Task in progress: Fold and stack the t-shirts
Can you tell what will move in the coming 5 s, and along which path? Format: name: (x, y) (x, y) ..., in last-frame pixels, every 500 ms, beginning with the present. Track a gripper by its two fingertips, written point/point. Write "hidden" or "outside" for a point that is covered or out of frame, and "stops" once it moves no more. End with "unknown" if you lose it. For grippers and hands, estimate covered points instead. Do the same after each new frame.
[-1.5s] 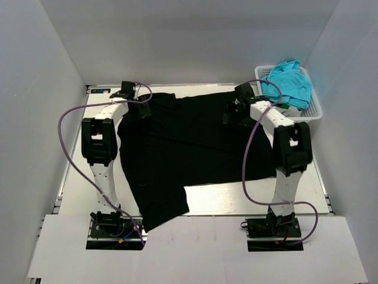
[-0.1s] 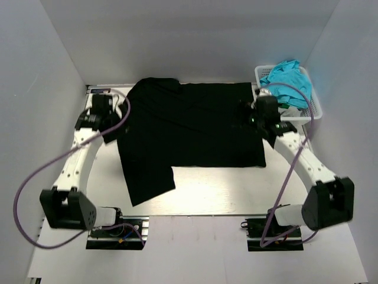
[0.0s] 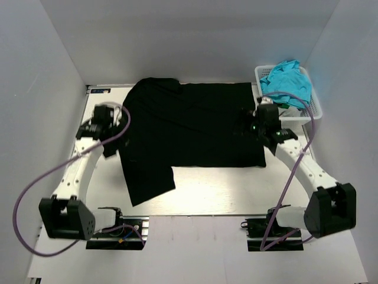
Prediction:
black t-shirt: (185, 130) (185, 130) (185, 130) (185, 130) (184, 130) (184, 130) (185, 129) (186, 126) (188, 121) (188, 116) (188, 113)
robot's left gripper: (117, 153)/(134, 142) (124, 200)/(139, 185) (128, 205)/(141, 188) (135, 200)/(138, 197) (137, 198)/(137, 198) (136, 197)/(136, 197) (137, 180)/(137, 180) (141, 149)/(141, 149) (142, 124)/(142, 124) (141, 108)/(141, 108) (139, 97)/(139, 97)
robot's right gripper: (232, 128)/(249, 132) (232, 141)/(248, 146) (230, 144)/(246, 149) (233, 142)/(249, 148) (249, 155)/(266, 163) (249, 162)/(265, 170) (256, 163)/(256, 163) (254, 154)/(254, 154) (253, 139)/(253, 139) (254, 128)/(254, 128) (257, 125)/(257, 125)

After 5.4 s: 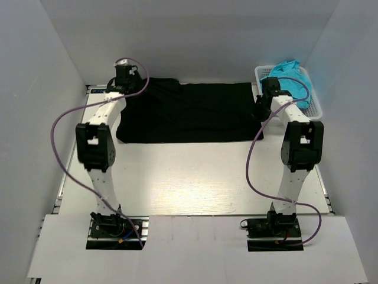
black t-shirt: (189, 112) (189, 112) (189, 112) (186, 132) (183, 149) stops
robot's left gripper: (138, 93)/(147, 88) (130, 107)/(145, 98) (136, 129)/(150, 120) (133, 162)/(148, 150) (120, 168)/(136, 154) (134, 108)/(151, 101) (148, 106)/(163, 111) (151, 115)/(165, 120) (151, 111)/(159, 112) (151, 103)/(151, 103) (143, 100)/(143, 100)
robot's right gripper: (252, 119)/(256, 121) (239, 112)/(255, 117) (226, 126)/(241, 129) (228, 150)/(244, 154) (231, 167)/(248, 169) (229, 127)/(247, 130) (231, 125)/(249, 128) (234, 125)/(251, 128) (234, 126)/(251, 130) (234, 124)/(251, 128) (233, 111)/(249, 115)

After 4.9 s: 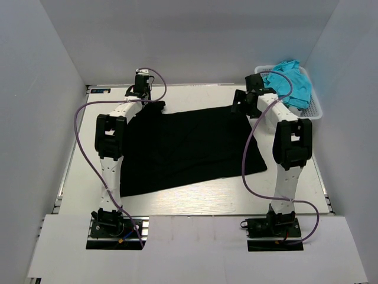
black t-shirt: (182, 149) (182, 149) (182, 148) (182, 148) (182, 149) (185, 158) (186, 161) stops
robot's left gripper: (144, 100)/(144, 100) (139, 101)/(139, 101) (135, 94)/(135, 94) (136, 97)/(136, 97) (131, 110)/(131, 110) (135, 154)/(135, 154) (131, 169)/(131, 169) (123, 184)/(139, 169) (125, 169)/(137, 160) (124, 164)/(124, 164) (115, 161)/(115, 161)
robot's right gripper: (234, 114)/(250, 117) (229, 106)/(244, 110) (232, 105)/(244, 108) (238, 107)/(238, 107) (244, 106)/(244, 106) (246, 116)/(246, 116) (248, 124)/(248, 124) (248, 138)/(265, 143) (233, 133)/(249, 136) (227, 143)/(242, 146) (227, 145)/(243, 149)

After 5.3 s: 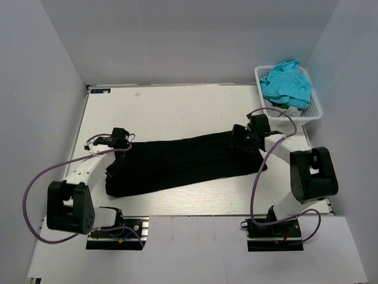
robot's left gripper: (109, 177)/(114, 172) (105, 167)/(116, 150) (127, 165)/(141, 152) (122, 171)/(135, 157) (122, 171)/(134, 157) (121, 171)/(133, 156) (115, 167)/(128, 152) (120, 178)/(127, 169) (124, 175)/(124, 175) (119, 165)/(119, 165) (116, 160)/(116, 160)
robot's right gripper: (227, 146)/(243, 150) (228, 141)/(243, 144) (195, 149)/(208, 144) (151, 169)/(157, 157) (139, 177)/(145, 165) (160, 198)/(162, 183) (162, 168)/(174, 159) (159, 160)/(175, 158) (163, 164)/(173, 163) (167, 161)/(167, 161) (168, 155)/(168, 155)

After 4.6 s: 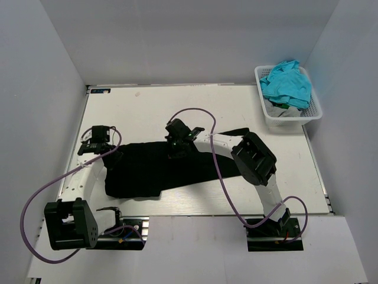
black t-shirt: (183, 163) (184, 163) (184, 163) (184, 163) (178, 156) (171, 148) (167, 142) (162, 146) stops
robot's left gripper: (118, 162)/(118, 162) (116, 165)/(118, 163) (106, 161)/(119, 146) (129, 169)/(142, 155) (133, 159)/(145, 145) (164, 96)/(173, 85) (171, 90)/(179, 80) (156, 88)/(167, 79) (143, 110)/(157, 99) (133, 198)/(149, 184) (138, 206)/(147, 198)
robot's right gripper: (167, 159)/(167, 159) (168, 153)/(168, 153) (166, 144)/(182, 144) (211, 136)/(228, 140) (229, 137)/(243, 144) (193, 198)/(206, 189) (190, 197)/(200, 186) (195, 189)/(208, 181) (190, 186)/(204, 180) (189, 191)/(203, 185) (190, 193)/(204, 187)

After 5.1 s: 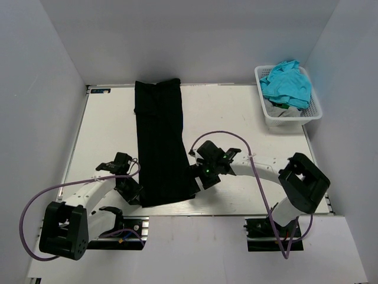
black t-shirt: (162, 146) (162, 146) (162, 144) (161, 131) (161, 122) (160, 120) stops
robot's left gripper: (141, 204)/(146, 198) (147, 201)/(147, 201) (148, 195)/(148, 195) (152, 160)/(152, 160) (147, 131)/(147, 131) (142, 124)/(142, 124) (143, 120)/(143, 120) (126, 115)/(135, 100) (129, 146)/(140, 131) (120, 170)/(131, 153) (120, 174)/(132, 157)
robot's right gripper: (189, 194)/(203, 188) (190, 195)/(195, 193) (191, 191)/(191, 191) (182, 154)/(182, 154) (179, 124)/(179, 124) (176, 118)/(176, 118) (175, 110)/(175, 110) (177, 105)/(190, 105) (161, 123)/(173, 117) (149, 134)/(161, 131) (150, 108)/(162, 108)

